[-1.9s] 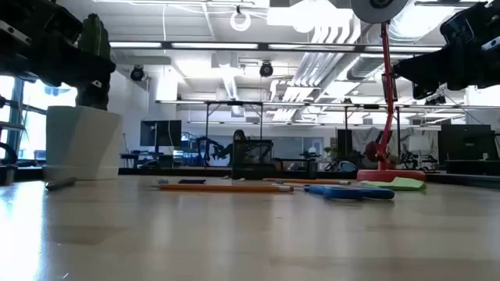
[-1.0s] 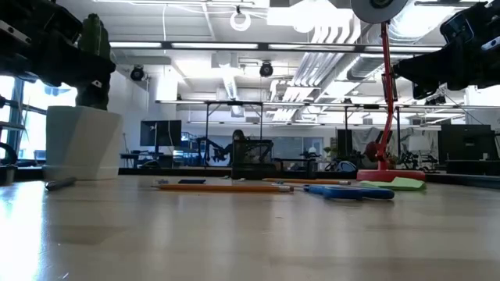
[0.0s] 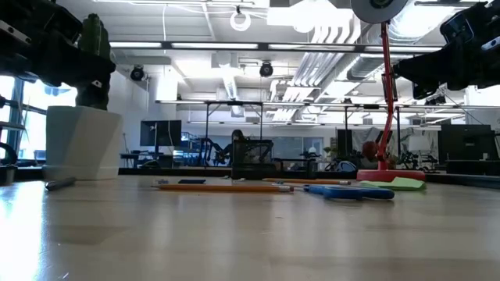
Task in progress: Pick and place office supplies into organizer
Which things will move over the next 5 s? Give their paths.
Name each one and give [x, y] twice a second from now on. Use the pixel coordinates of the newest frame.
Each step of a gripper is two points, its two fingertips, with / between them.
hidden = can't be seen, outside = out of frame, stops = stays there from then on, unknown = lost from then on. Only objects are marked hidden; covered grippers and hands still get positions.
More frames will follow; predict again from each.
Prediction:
robot's left gripper: [114, 68]/[113, 67] [114, 68]/[113, 67] [119, 69]/[118, 69] [118, 66]/[117, 65] [119, 58]/[118, 57] [126, 40]/[125, 39] [151, 52]/[148, 48] [204, 77]/[200, 73] [236, 136]/[234, 136] [237, 141]/[234, 141] [230, 143]/[230, 143]
robot's right gripper: [397, 68]/[393, 71] [397, 68]/[393, 71] [397, 68]/[393, 71] [397, 69]/[393, 70] [396, 68]/[393, 69] [395, 58]/[391, 62] [387, 77]/[384, 82] [376, 70]/[373, 75] [377, 84]/[372, 89] [399, 122]/[394, 127] [495, 134]/[490, 141]

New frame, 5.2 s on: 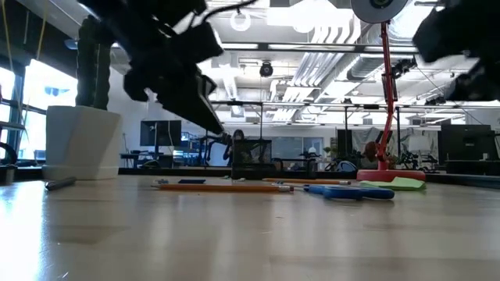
black pen: hidden hidden hidden hidden hidden hidden hidden [393, 105] [276, 76] [250, 92] [259, 115]
robot's left gripper: [220, 131]/[219, 131] [214, 98]/[214, 98] [205, 70]/[204, 70] [198, 59]/[198, 58] [195, 63]/[194, 62] [195, 63]/[195, 62] [195, 63]/[195, 62] [192, 61]/[192, 60] [172, 24]/[172, 23] [173, 30]/[173, 29] [174, 33]/[173, 32]
robot's right gripper: outside outside outside outside outside outside outside [385, 102]/[380, 101] [242, 63]/[243, 63] [247, 86]/[249, 86] [255, 107]/[257, 107]

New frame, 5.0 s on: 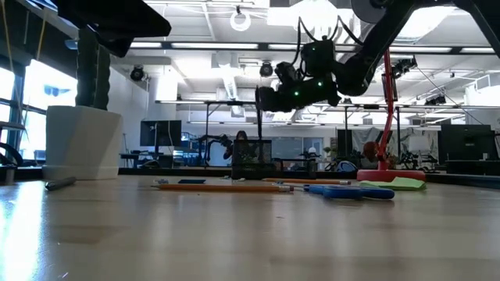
black pen: [259, 115] [263, 123] [263, 135] [262, 151] [255, 155] stops
robot's left gripper: [174, 33]/[173, 32] [174, 35]/[173, 34] [177, 37]/[177, 36] [176, 37]/[176, 36] [175, 40]/[175, 39] [167, 58]/[167, 57] [95, 102]/[96, 101] [57, 111]/[78, 109] [50, 146]/[75, 149] [57, 169]/[77, 169] [52, 169]/[72, 170]
robot's right gripper: [255, 107]/[257, 107] [258, 115]/[261, 115] [259, 120]/[261, 120] [256, 119]/[261, 120] [250, 106]/[256, 107] [259, 99]/[263, 101] [267, 100]/[268, 102] [280, 105]/[278, 106] [272, 87]/[270, 88] stops

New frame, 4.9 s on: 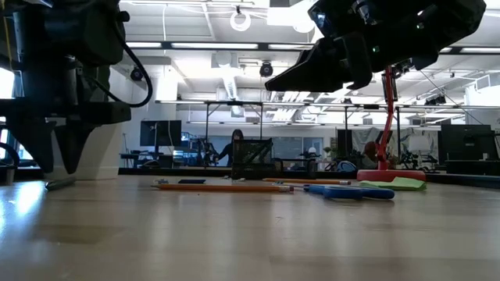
black pen: [60, 184] [59, 184] [55, 184] [55, 184] [48, 184] [49, 183] [53, 181] [93, 163] [162, 112] [196, 55] [206, 37]
robot's left gripper: [53, 169]/[72, 170] [52, 181]/[71, 181] [50, 181]/[69, 182] [49, 181]/[68, 182] [59, 182]/[63, 182] [58, 184]/[64, 184] [71, 179]/[72, 180] [105, 166]/[106, 166] [175, 108]/[176, 108] [212, 48]/[213, 46] [213, 36]/[212, 33]
robot's right gripper: [270, 87]/[267, 87] [270, 87]/[267, 87] [272, 92]/[269, 92] [272, 93]/[269, 93] [272, 94]/[270, 93] [272, 95]/[270, 94] [271, 98]/[269, 97] [270, 101]/[269, 101] [287, 44]/[284, 51] [293, 12]/[288, 26] [244, 2]/[240, 17]

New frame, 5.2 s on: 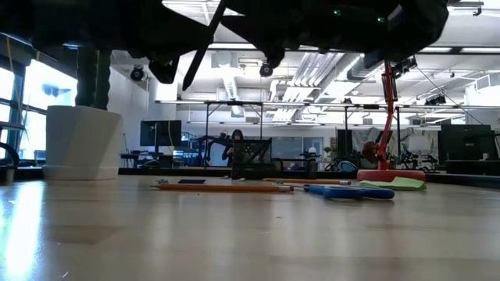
black pen: [205, 41] [205, 41] [207, 51] [214, 72] [239, 108] [252, 115] [265, 123] [264, 135] [259, 149] [256, 157] [256, 157]
robot's left gripper: [214, 39]/[213, 36] [214, 40]/[213, 36] [213, 59]/[213, 56] [207, 84]/[208, 76] [201, 82]/[205, 69] [202, 86]/[204, 78] [202, 86]/[204, 77] [202, 86]/[202, 77] [199, 94]/[199, 86] [197, 96]/[198, 89] [199, 91]/[199, 83]
robot's right gripper: [225, 1]/[223, 19] [219, 3]/[217, 20] [218, 17]/[218, 18] [219, 39]/[219, 40] [247, 85]/[248, 86] [268, 95]/[269, 95] [266, 105]/[268, 106] [265, 111]/[267, 111] [259, 111]/[261, 112] [271, 131]/[271, 131] [278, 144]/[278, 144]

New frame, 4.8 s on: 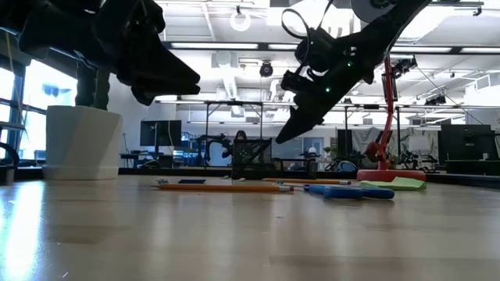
robot's left gripper: [200, 90]/[200, 82] [196, 89]/[194, 81] [197, 89]/[197, 82] [200, 78]/[203, 73] [200, 80]/[202, 76] [199, 82]/[200, 82] stops
robot's right gripper: [277, 142]/[278, 143] [278, 147]/[278, 147] [278, 153]/[278, 153] [277, 152]/[276, 152] [281, 157]/[281, 157] [282, 158]/[284, 158] [276, 170]/[277, 169] [281, 180]/[282, 179] [279, 177]/[280, 179] [281, 177]/[283, 177] [283, 180]/[284, 181]

